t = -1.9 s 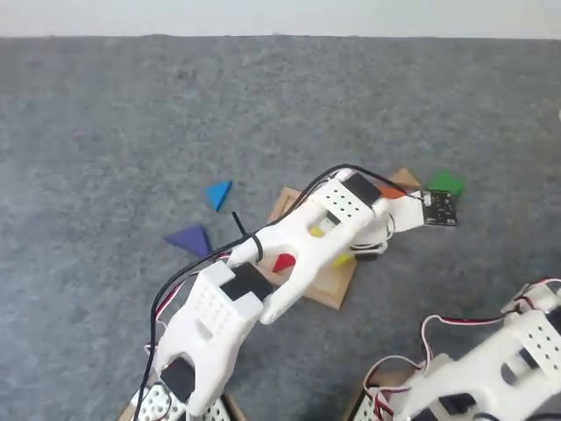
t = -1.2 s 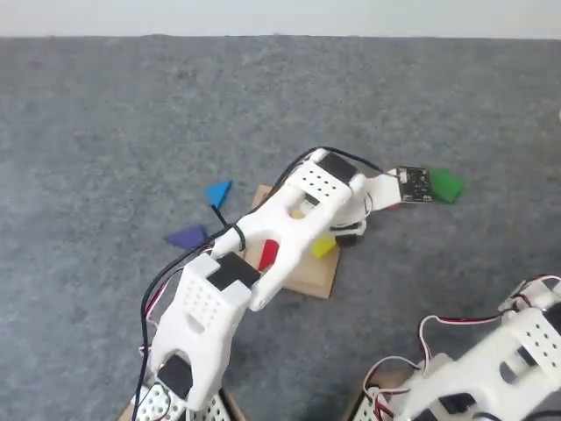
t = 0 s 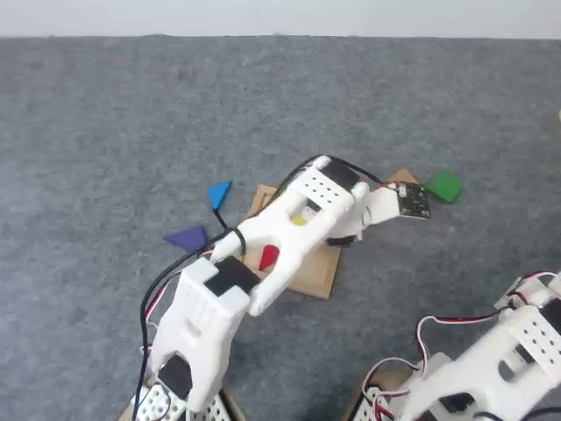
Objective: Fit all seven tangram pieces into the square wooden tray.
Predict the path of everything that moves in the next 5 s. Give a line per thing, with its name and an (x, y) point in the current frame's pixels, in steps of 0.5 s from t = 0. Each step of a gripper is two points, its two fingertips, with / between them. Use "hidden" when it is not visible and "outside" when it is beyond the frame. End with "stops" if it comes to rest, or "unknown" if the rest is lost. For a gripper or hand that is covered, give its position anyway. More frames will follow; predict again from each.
square wooden tray: (292, 241) (292, 241) (292, 241) (292, 241) (292, 241) (292, 241) (292, 241) (285, 241) (275, 240) (270, 239) (265, 240)
large yellow triangle: (309, 224) (310, 223) (309, 223) (317, 223) (332, 228) (333, 233) (332, 233) (320, 226) (302, 214) (289, 207) (278, 203)
large red triangle: (280, 239) (280, 239) (280, 239) (280, 238) (280, 236) (280, 236) (279, 236) (272, 237) (261, 240) (255, 239) (249, 239)
left gripper: (321, 219)/(317, 232) (292, 212)/(290, 226) (271, 204)/(272, 218) (276, 201)/(279, 214) (298, 207)/(299, 221) (312, 209)/(313, 223) (333, 223)/(331, 237) (332, 226)/(330, 239) (315, 214)/(315, 226) (303, 205)/(304, 218) (292, 199)/(295, 212)

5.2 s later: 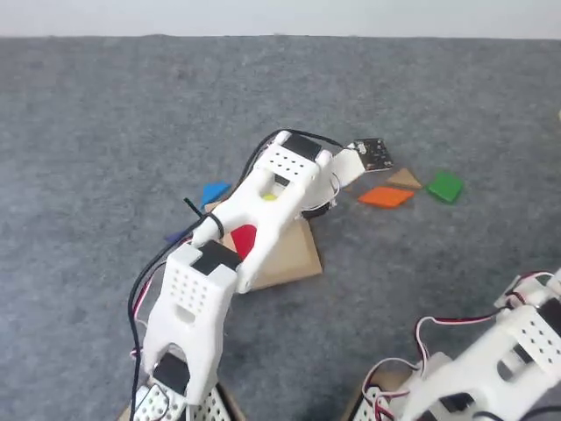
large yellow triangle: (274, 202) (272, 205) (270, 209) (267, 212) (261, 211) (253, 208) (258, 209) (271, 213) stops
left gripper: (288, 197)/(292, 210) (285, 196)/(290, 208) (283, 194)/(287, 207) (280, 193)/(285, 205) (270, 196)/(275, 208) (249, 190)/(256, 202) (233, 180)/(242, 191) (252, 189)/(259, 201) (263, 191)/(268, 204) stops

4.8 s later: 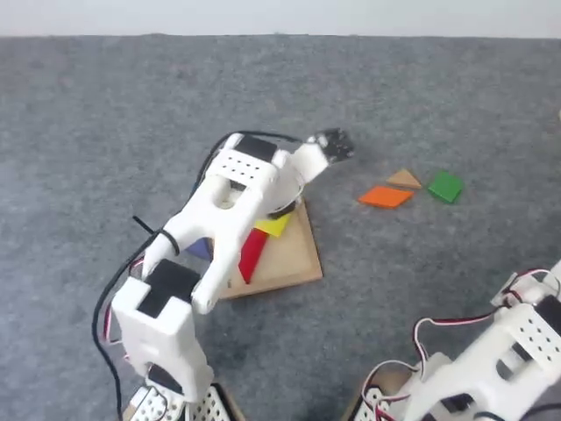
large yellow triangle: (271, 214) (270, 215) (270, 216) (272, 216) (270, 216) (263, 216) (255, 217) stops
left gripper: (256, 189)/(262, 201) (268, 188)/(274, 200) (280, 188)/(286, 199) (292, 186)/(298, 198) (293, 192)/(299, 204) (287, 197)/(292, 208) (279, 201)/(284, 212) (266, 182)/(273, 194) (195, 169)/(208, 176) (160, 219)/(176, 223) (157, 221)/(174, 224)
right gripper: (502, 307)/(513, 316) (502, 307)/(513, 316) (502, 307)/(513, 316) (502, 307)/(513, 316) (502, 307)/(513, 316) (502, 307)/(513, 316) (502, 307)/(513, 316) (502, 307)/(513, 316) (493, 296)/(504, 304) (422, 237)/(437, 237) (398, 210)/(415, 211)

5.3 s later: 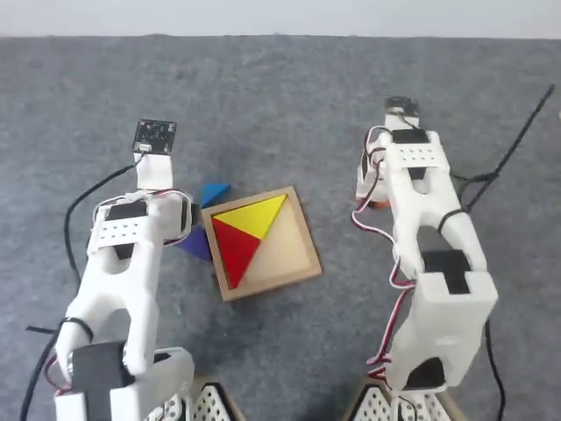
orange parallelogram: (386, 196) (386, 196) (389, 198) (401, 203) hidden (406, 203) (409, 205) (407, 204) (407, 204) (402, 206) (393, 209)
right gripper: (383, 195)/(402, 196) (375, 182)/(397, 198) (374, 191)/(402, 205) (383, 212)/(415, 209) (387, 211)/(419, 207) (394, 193)/(419, 204) (394, 210)/(423, 213) (394, 198)/(422, 209) (395, 196)/(422, 206) (389, 197)/(416, 206) (379, 197)/(407, 204)

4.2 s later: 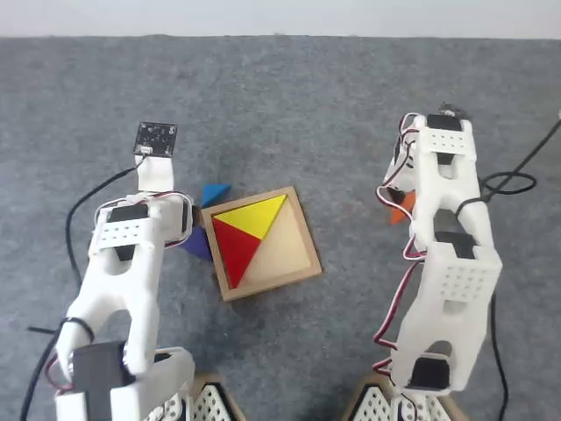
orange parallelogram: (408, 204) (399, 207) (389, 210) (382, 212) (387, 213) (395, 211) (396, 211) (402, 210) (408, 208) (403, 229) (387, 242)
right gripper: (395, 196)/(422, 206) (385, 197)/(413, 205) (375, 197)/(403, 204) (354, 205)/(385, 206) (356, 219)/(387, 212) (380, 209)/(408, 202) (380, 205)/(408, 197) (384, 205)/(413, 197) (391, 206)/(419, 196) (391, 223)/(415, 215) (377, 229)/(400, 224)

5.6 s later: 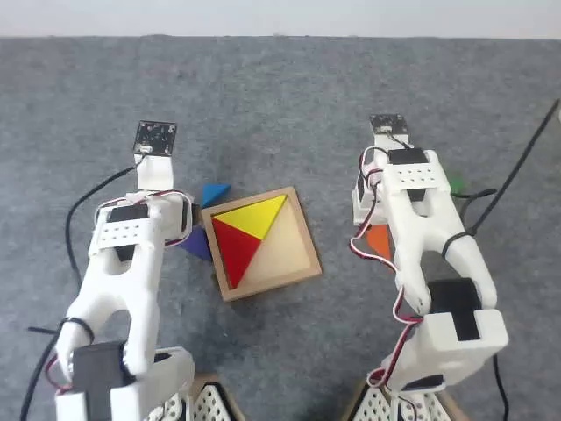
orange parallelogram: (380, 240) (379, 237) (392, 237) (399, 238) (398, 240) (388, 233) (319, 235) (287, 228) stops
right gripper: (368, 225)/(392, 222) (358, 228)/(382, 224) (377, 226)/(401, 224) (385, 232)/(411, 228) (381, 242)/(408, 234) (375, 232)/(399, 227) (306, 234)/(329, 226) (274, 227)/(297, 218) (267, 229)/(295, 218) (359, 168)/(384, 164) (391, 181)/(415, 178)

